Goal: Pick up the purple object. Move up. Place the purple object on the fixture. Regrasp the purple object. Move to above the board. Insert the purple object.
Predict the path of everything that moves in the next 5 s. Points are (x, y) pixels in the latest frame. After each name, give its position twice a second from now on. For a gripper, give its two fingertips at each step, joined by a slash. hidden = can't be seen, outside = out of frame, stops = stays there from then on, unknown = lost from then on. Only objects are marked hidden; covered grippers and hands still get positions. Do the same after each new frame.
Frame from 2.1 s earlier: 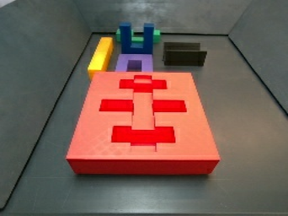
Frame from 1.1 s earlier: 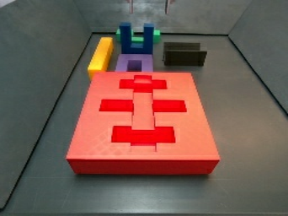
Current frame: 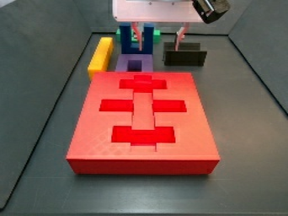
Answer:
purple U-shaped block: (134, 67) (134, 67) (134, 67) (134, 67) (134, 67) (135, 66) (134, 67) (133, 67) (131, 62) (133, 47) (138, 32)
gripper: (175, 48)/(142, 48) (171, 57)/(139, 57) (167, 67)/(137, 67) (166, 72)/(137, 70) (163, 74)/(134, 72) (155, 74)/(141, 73) (154, 75)/(140, 74) (153, 75)/(139, 74) (153, 67)/(138, 66) (155, 54)/(140, 53) (159, 28)/(143, 30)

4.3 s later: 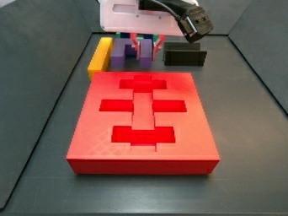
purple U-shaped block: (132, 52) (134, 38) (143, 22) (152, 5) (167, 0) (173, 1) (178, 1) (184, 1) (203, 1) (205, 2) (207, 3)
gripper: (153, 58)/(138, 58) (157, 38)/(141, 39) (167, 15)/(149, 17) (179, 2)/(161, 1) outside outside outside outside outside outside outside

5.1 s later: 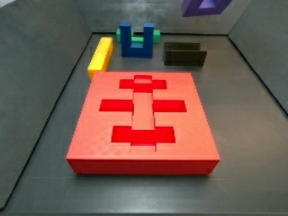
purple U-shaped block: (207, 3) (197, 7) (196, 19) (195, 28) (194, 38) (193, 46) (192, 46) stops
gripper: outside outside (220, 11)/(206, 10) (217, 25)/(204, 25) (216, 36)/(203, 36) (215, 40)/(202, 39) (212, 42)/(199, 41) (220, 42)/(191, 40) (228, 17)/(197, 15) (233, 7)/(201, 3) (237, 15)/(205, 7)

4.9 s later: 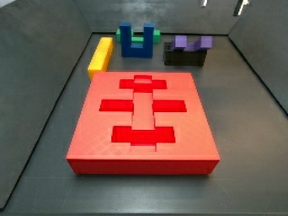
gripper: (236, 13)/(204, 6) (239, 21)/(207, 11) (240, 26)/(206, 19) (243, 29)/(203, 30) (240, 34)/(196, 42) (238, 27)/(195, 36) (233, 23)/(193, 32) (237, 19)/(200, 29) (237, 11)/(204, 20) (239, 20)/(205, 27) (238, 25)/(206, 30)

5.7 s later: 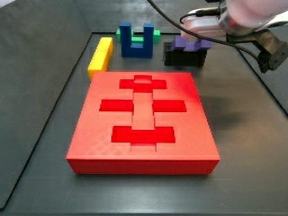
purple U-shaped block: (191, 47) (191, 47) (191, 47) (191, 47) (191, 47) (191, 47) (199, 30) (207, 4) hidden hidden hidden
gripper: (229, 36)/(199, 39) (224, 43)/(194, 45) (220, 46)/(192, 47) (212, 44)/(199, 44) (211, 45)/(199, 45) (213, 44)/(200, 44) (215, 42)/(202, 42) outside outside outside outside

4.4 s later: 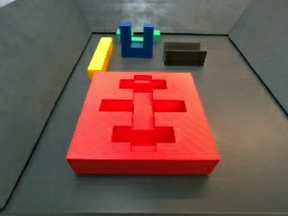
purple U-shaped block: hidden hidden hidden hidden hidden (156, 13) (160, 39) (164, 65) (160, 81) (154, 96) (148, 110)
gripper: outside outside outside outside outside outside (207, 27)/(175, 29) (208, 53)/(176, 55) (205, 78)/(175, 81) (197, 94)/(168, 96) (186, 104)/(158, 107)

